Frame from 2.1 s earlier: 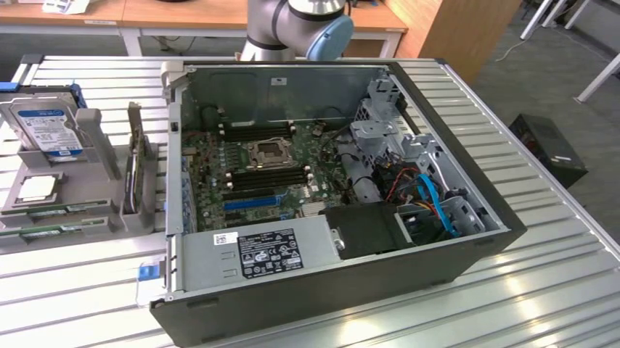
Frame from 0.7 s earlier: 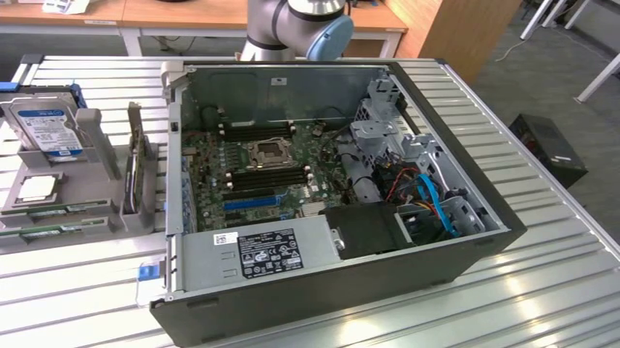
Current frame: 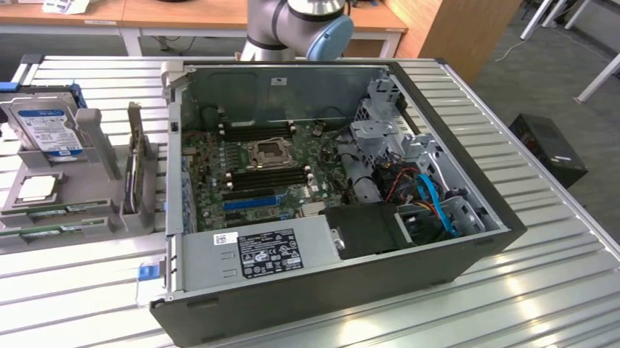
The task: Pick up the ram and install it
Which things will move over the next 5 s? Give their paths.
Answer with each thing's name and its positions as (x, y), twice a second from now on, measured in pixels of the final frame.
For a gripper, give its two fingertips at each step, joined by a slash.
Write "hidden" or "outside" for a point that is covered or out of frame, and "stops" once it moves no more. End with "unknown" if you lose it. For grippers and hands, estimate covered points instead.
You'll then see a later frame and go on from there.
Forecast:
black robot gripper: (8, 122)/(2, 136) (10, 125)/(4, 140) (13, 128)/(7, 144) (15, 132)/(9, 148) (18, 136)/(12, 151) (20, 139)/(16, 155) (22, 142)/(18, 157) (25, 145)/(20, 160) (27, 148)/(21, 163) (29, 151)/(24, 167) (31, 154)/(26, 170)

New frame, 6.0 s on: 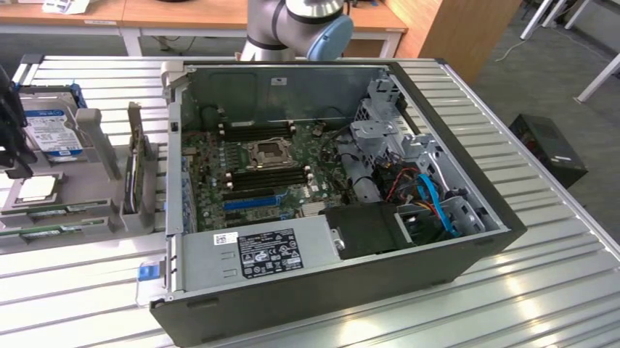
black robot gripper: (36, 160)/(31, 177) (38, 164)/(34, 180) (41, 167)/(36, 183) (43, 170)/(39, 187) (46, 173)/(41, 190) (48, 176)/(43, 192) (49, 178)/(45, 194) (50, 180)/(46, 196) (51, 182)/(47, 198) (51, 184)/(46, 201) (50, 187)/(45, 204)

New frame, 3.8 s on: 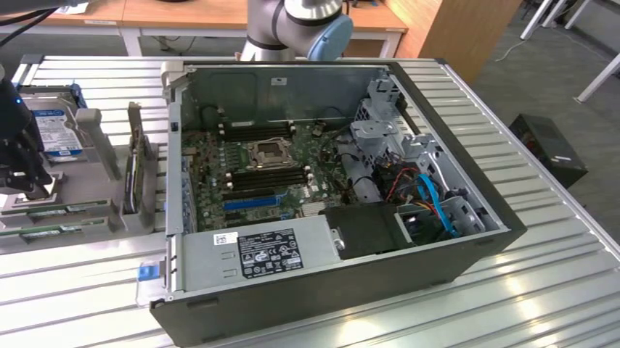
black robot gripper: (51, 182)/(47, 197) (51, 184)/(46, 200) (50, 186)/(46, 202) (49, 190)/(44, 206) (47, 194)/(42, 211) (45, 198)/(41, 215) (44, 201)/(40, 218) (44, 201)/(40, 218) (46, 203)/(42, 220) (48, 206)/(44, 223) (49, 208)/(45, 225)

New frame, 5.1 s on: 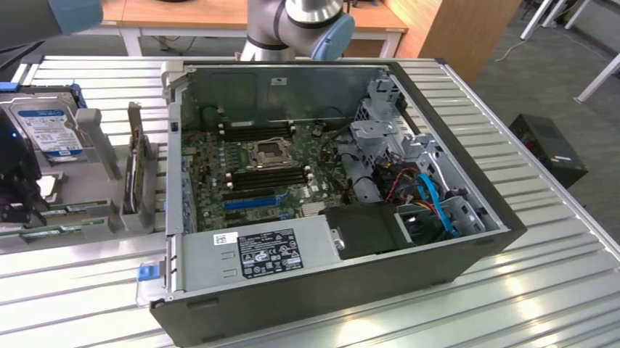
black robot gripper: (49, 208)/(46, 225) (50, 209)/(47, 226) (51, 210)/(48, 228) (51, 211)/(48, 228) (51, 212)/(48, 229) (53, 214)/(50, 231) (54, 215)/(51, 232) (56, 215)/(53, 232) (58, 216)/(55, 233) (61, 216)/(57, 233) (66, 216)/(62, 232)

